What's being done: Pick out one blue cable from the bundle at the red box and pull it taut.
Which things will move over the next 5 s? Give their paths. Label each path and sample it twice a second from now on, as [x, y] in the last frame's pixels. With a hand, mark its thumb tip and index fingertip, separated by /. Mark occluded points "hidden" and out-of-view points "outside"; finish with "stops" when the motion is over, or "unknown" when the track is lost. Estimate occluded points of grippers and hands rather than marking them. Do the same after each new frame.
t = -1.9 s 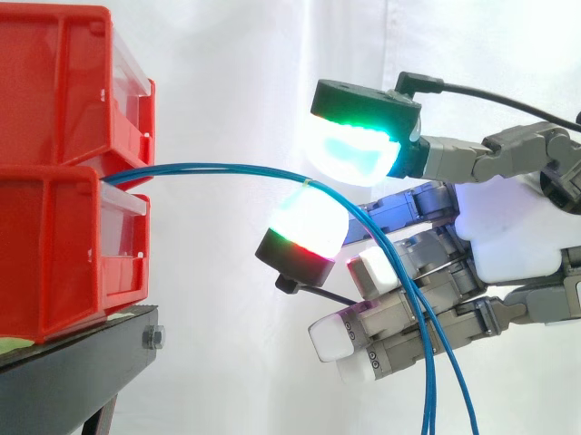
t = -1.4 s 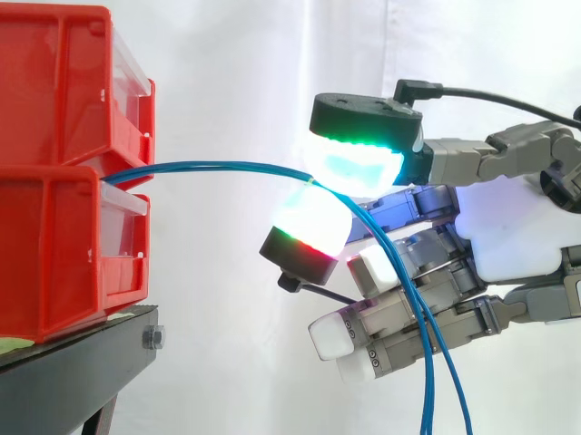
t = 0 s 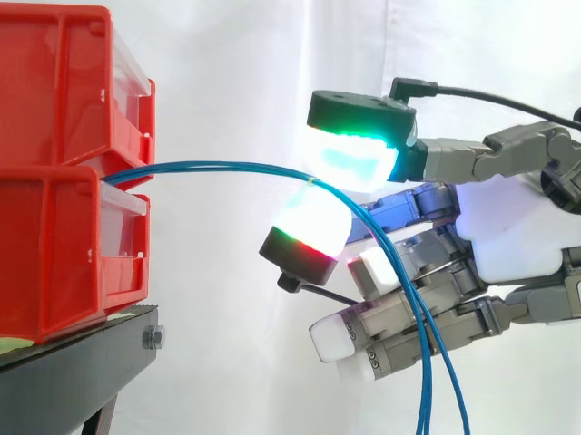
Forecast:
five-fingered robot hand: [327, 174]/[307, 199] [330, 176]/[310, 198] [333, 178]/[314, 196] [337, 181]/[317, 194] [345, 190]/[308, 194] [334, 180]/[307, 197] [330, 175]/[307, 198] [334, 178]/[307, 198] [330, 176]/[304, 197] [326, 175]/[302, 197] [324, 177]/[303, 200]

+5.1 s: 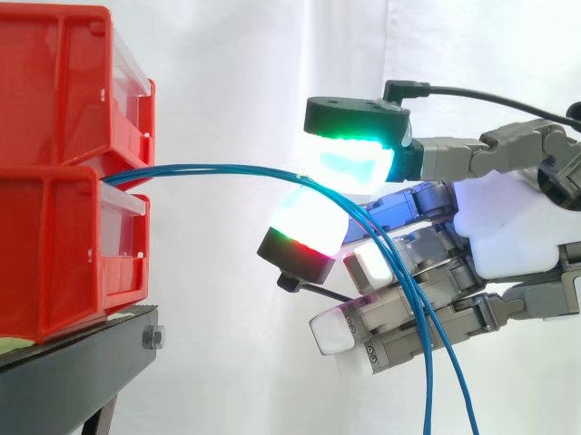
blue cable with yellow marker: [353, 204] [353, 205] [352, 202] [358, 198] [345, 196] [349, 195] [352, 195] [356, 193] [358, 193] [362, 198] [366, 202]
plain blue cable: [340, 199] [340, 201] [334, 204] [267, 230] [239, 255] stops
plain blue cable: [338, 200] [338, 201] [333, 206] [264, 234] [226, 258] [229, 258] stops
five-fingered robot hand: [324, 178]/[303, 200] [322, 179]/[303, 202] [332, 190]/[307, 198] [341, 205]/[312, 188] [330, 163]/[306, 196] [326, 168]/[307, 193] [325, 169]/[308, 189] [321, 163]/[310, 186] [320, 163]/[310, 186] [323, 167]/[313, 189] [328, 174]/[318, 195]

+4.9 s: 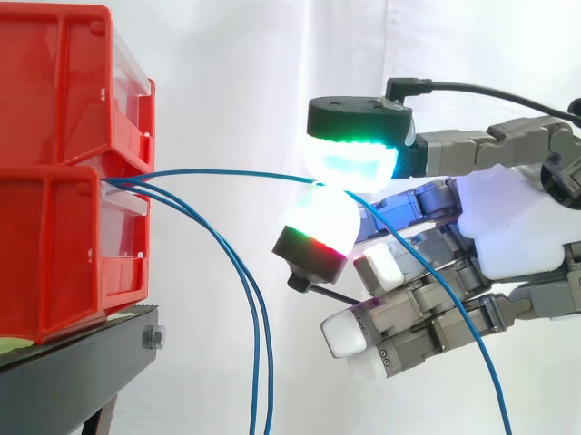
blue cable with yellow marker: [366, 205] [367, 188] [381, 204] [377, 202] [372, 199] [378, 200] [386, 206] [388, 210] [384, 208] [385, 210] [387, 212]
five-fingered robot hand: [328, 177]/[318, 198] [329, 161]/[318, 181] [330, 171]/[319, 191] [329, 173]/[317, 193] [329, 174]/[316, 194] [329, 176]/[317, 196] [330, 182]/[317, 202] stops

